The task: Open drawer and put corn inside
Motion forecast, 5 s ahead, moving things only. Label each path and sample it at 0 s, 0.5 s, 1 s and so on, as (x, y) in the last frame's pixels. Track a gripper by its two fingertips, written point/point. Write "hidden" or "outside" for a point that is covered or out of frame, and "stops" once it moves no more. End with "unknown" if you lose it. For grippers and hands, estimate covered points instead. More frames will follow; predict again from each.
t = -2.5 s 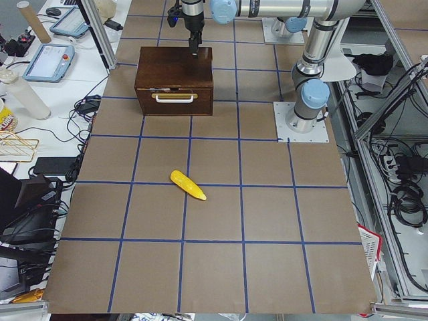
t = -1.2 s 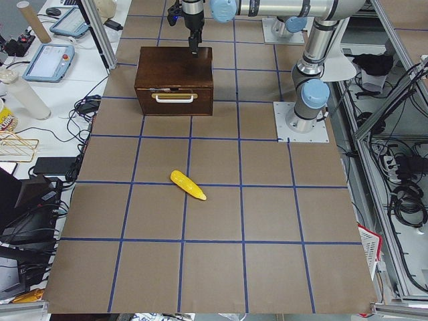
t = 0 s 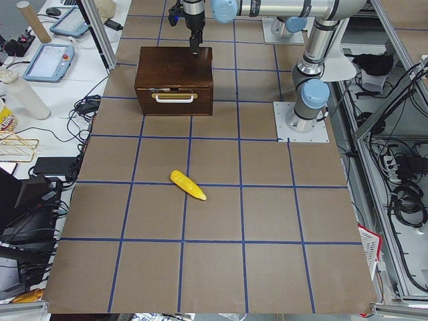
robot's left gripper: (197, 58)/(200, 44) (196, 58)/(199, 44) (193, 63)/(195, 49) (188, 80)/(188, 64) (183, 101)/(184, 82) (175, 114)/(178, 96) (172, 118)/(174, 99) stops

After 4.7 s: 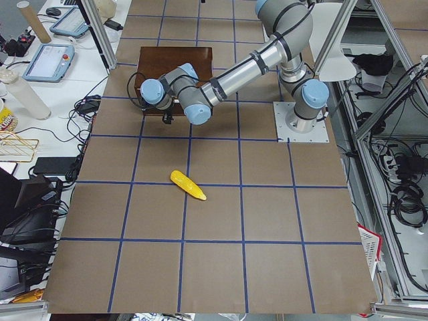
wooden drawer with white handle: (175, 98) (175, 98) (175, 98) (175, 98) (175, 98) (175, 99) (175, 100) (174, 102) (174, 104) (174, 106) (173, 109)
robot's left gripper: (172, 118)/(174, 100) (171, 119)/(173, 101) (170, 120)/(172, 102) (169, 121)/(172, 103) (169, 122)/(172, 104) (169, 123)/(172, 105) (166, 123)/(170, 105) (166, 125)/(170, 107) (165, 126)/(170, 108) (165, 135)/(170, 117) (163, 138)/(169, 120)

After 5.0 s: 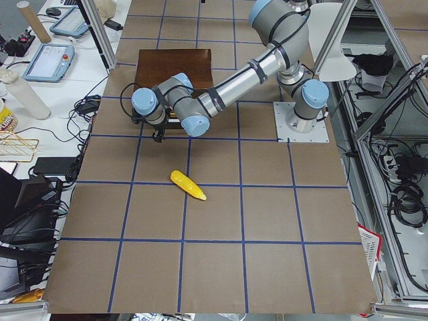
robot's left gripper: (163, 138)/(169, 120) (162, 142)/(169, 124) (161, 146)/(169, 128) (164, 140)/(171, 121) (167, 144)/(176, 125) (172, 166)/(184, 147) (175, 183)/(189, 167) (183, 187)/(196, 172) (182, 189)/(196, 175) (183, 190)/(197, 176) (185, 191)/(196, 180)

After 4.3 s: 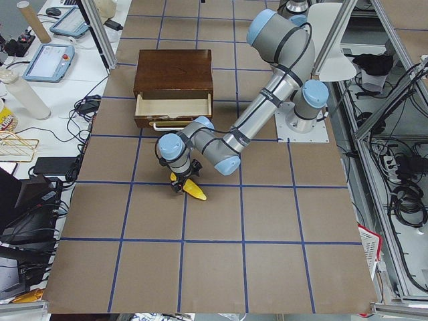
yellow corn cob: (188, 185) (187, 184) (185, 183) (181, 167) (173, 137) (165, 106) (167, 106) (170, 106) (171, 106) (173, 109) (173, 110)
robot's left gripper: (183, 190)/(197, 176) (183, 191)/(197, 177) (186, 188)/(193, 182) (176, 178)/(183, 171) (169, 143)/(173, 138) (166, 113)/(168, 108) (169, 106)/(170, 101) (173, 110)/(173, 104) (174, 111)/(174, 106) (173, 112)/(173, 106) (171, 108)/(173, 91)

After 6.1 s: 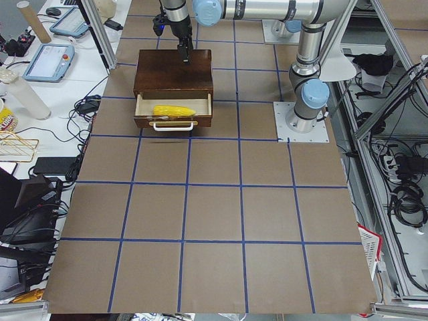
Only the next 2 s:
robot's left gripper: (187, 67)/(190, 52) (193, 56)/(197, 43) (195, 58)/(198, 45) (195, 61)/(198, 48) (198, 60)/(201, 47)

